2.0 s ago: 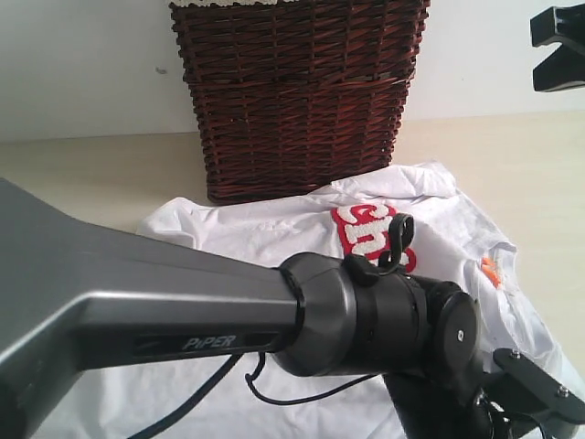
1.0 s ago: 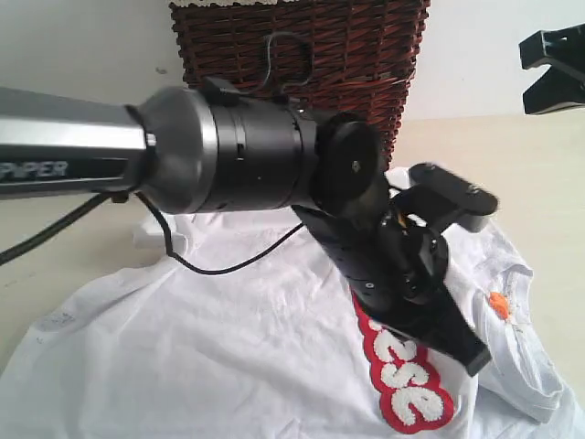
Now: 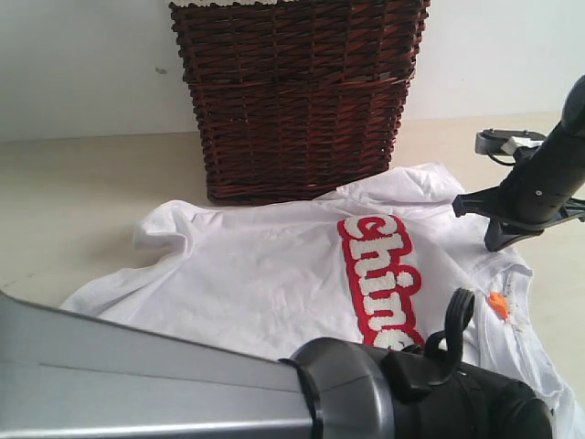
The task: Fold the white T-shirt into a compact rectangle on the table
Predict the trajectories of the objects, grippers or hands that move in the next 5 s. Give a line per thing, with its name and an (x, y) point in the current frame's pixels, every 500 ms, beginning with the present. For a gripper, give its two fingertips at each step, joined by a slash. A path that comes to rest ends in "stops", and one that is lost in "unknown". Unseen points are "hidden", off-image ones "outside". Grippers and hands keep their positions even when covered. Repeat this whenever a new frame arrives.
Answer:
white T-shirt with red lettering: (313, 327) (313, 327) (313, 327) (313, 327) (313, 327) (315, 326) (329, 322) (355, 320) (368, 322) stops
robot's left gripper: outside outside outside (460, 435)/(461, 437) (293, 225)/(294, 226) (253, 266)/(253, 267) (250, 280)/(251, 282) (234, 336)/(235, 337) (225, 346)/(225, 347) (197, 231)/(198, 232) (187, 223)/(188, 224)
robot's right gripper: (488, 248)/(489, 248) (484, 231)/(484, 231) (482, 199)/(482, 199) (478, 241)/(478, 241) (523, 304)/(524, 304) (520, 310)/(520, 310) (563, 280)/(563, 280) outside outside (517, 167)/(522, 167) (490, 168)/(506, 163)

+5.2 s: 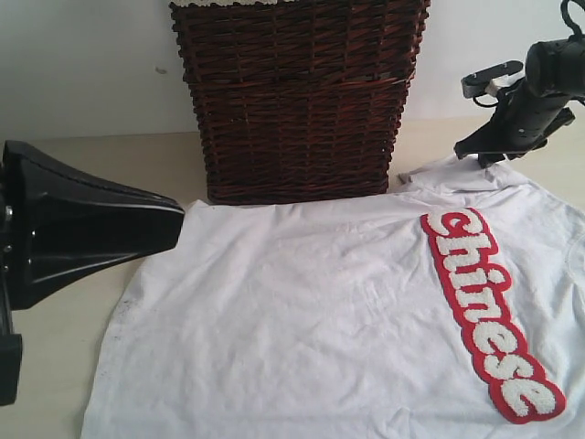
robot's left gripper: (185, 223)/(186, 224) (184, 245)/(184, 246) (184, 243)/(185, 244) (183, 255)/(183, 256) (184, 236)/(184, 237) (182, 256)/(183, 256) (180, 277)/(181, 277) (177, 279)/(178, 280) (176, 283)/(177, 284) (172, 289)/(173, 290) (92, 186)/(93, 186)
robot's right gripper: (482, 166)/(510, 157) (489, 165)/(489, 165) (443, 130)/(446, 129) (489, 157)/(498, 154) (549, 233)/(549, 233) (567, 227)/(568, 227) (563, 211)/(566, 211) outside outside outside outside

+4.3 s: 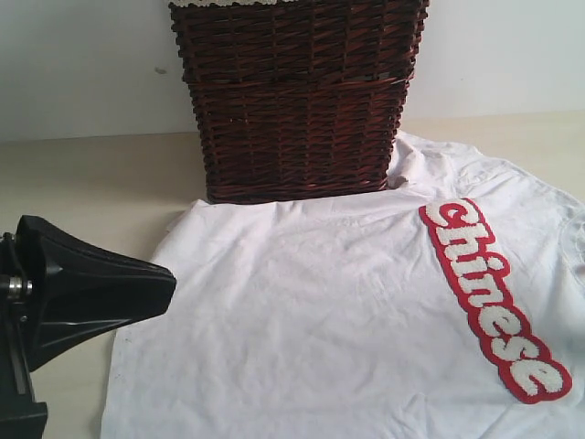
robot's left gripper: (175, 290)/(176, 290) (152, 246)/(153, 247) (88, 159)/(94, 159) (138, 187)/(160, 186) (153, 231)/(184, 224) (175, 234)/(177, 234) (146, 214)/(147, 214) (128, 188)/(153, 188) (152, 221)/(161, 220) (140, 228)/(140, 228) (161, 200)/(161, 200)
robot's right gripper: outside outside outside (558, 163)/(567, 166) (558, 164)/(566, 166) (557, 164)/(566, 167) (557, 164)/(566, 167) (557, 164)/(566, 167) (556, 163)/(565, 166) (551, 162)/(559, 165) (550, 161)/(558, 164)

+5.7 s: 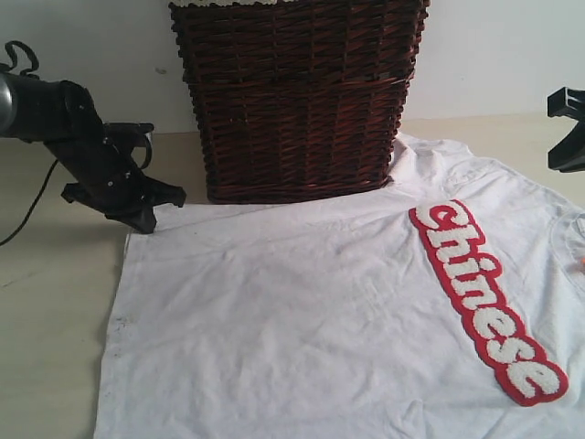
white T-shirt with red lettering: (365, 314) (362, 314) (362, 314) (362, 314) (362, 314) (362, 314) (363, 314) (379, 317) (389, 319) stops
robot's left gripper: (147, 231)/(148, 231) (146, 231)/(147, 231) (148, 203)/(149, 203) (218, 275)/(219, 276) (239, 344)/(240, 344) (245, 310)/(245, 311) (244, 287)/(244, 288) (238, 292)/(239, 292) (236, 291)/(236, 291) (246, 231)/(247, 232) (171, 186)/(197, 302)
robot's right gripper: (548, 162)/(556, 165) (547, 161)/(555, 164) (556, 168)/(564, 170) outside outside outside outside outside outside (550, 158)/(572, 163) (484, 163)/(506, 165)

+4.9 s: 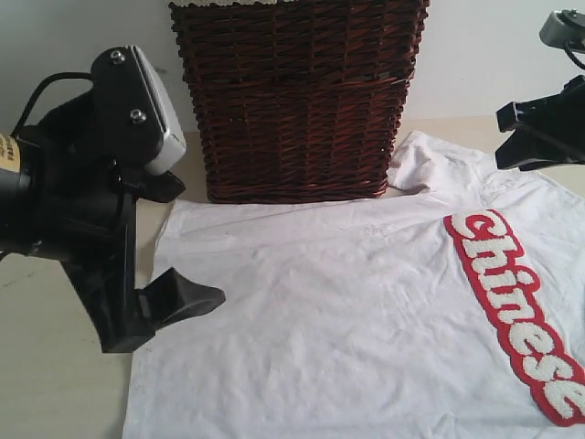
robot's left gripper: (180, 192)/(217, 301) (133, 179)/(106, 298) (143, 287)/(105, 401) (157, 290)/(140, 379) (166, 275)/(154, 358) (162, 293)/(147, 375) (152, 310)/(133, 392) (157, 298)/(142, 381) (157, 305)/(141, 388) (157, 306)/(142, 388) (155, 317)/(144, 377)
robot's right gripper: (493, 162)/(516, 164) (470, 162)/(492, 165) stops

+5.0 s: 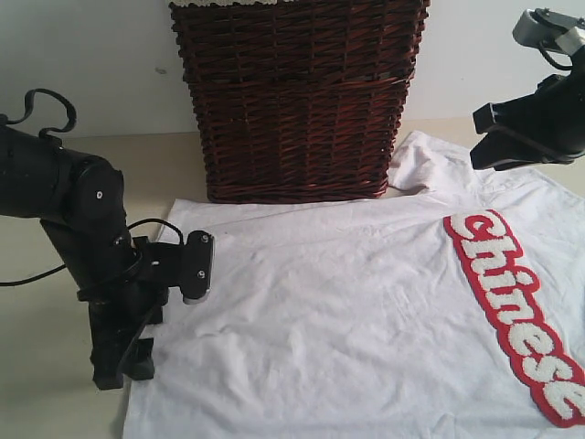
white T-shirt with red lettering: (389, 319) (342, 321) (327, 323) (320, 324) (320, 324) (320, 324) (320, 324) (320, 324) (322, 320) (320, 287) (316, 246)
robot's left gripper: (155, 317)/(144, 377) (96, 339)/(95, 343) (56, 343)/(55, 347) (59, 343)/(58, 346) (62, 344)/(61, 347) (63, 344)/(61, 347) (63, 344)/(62, 348) (63, 344)/(62, 348) (63, 344)/(62, 347) (63, 340)/(62, 344) outside
robot's right gripper: (470, 161)/(492, 164) (529, 228)/(548, 215) outside outside/(572, 291) outside outside/(571, 276) outside outside/(572, 295) outside/(581, 304) (569, 283)/(568, 280) outside

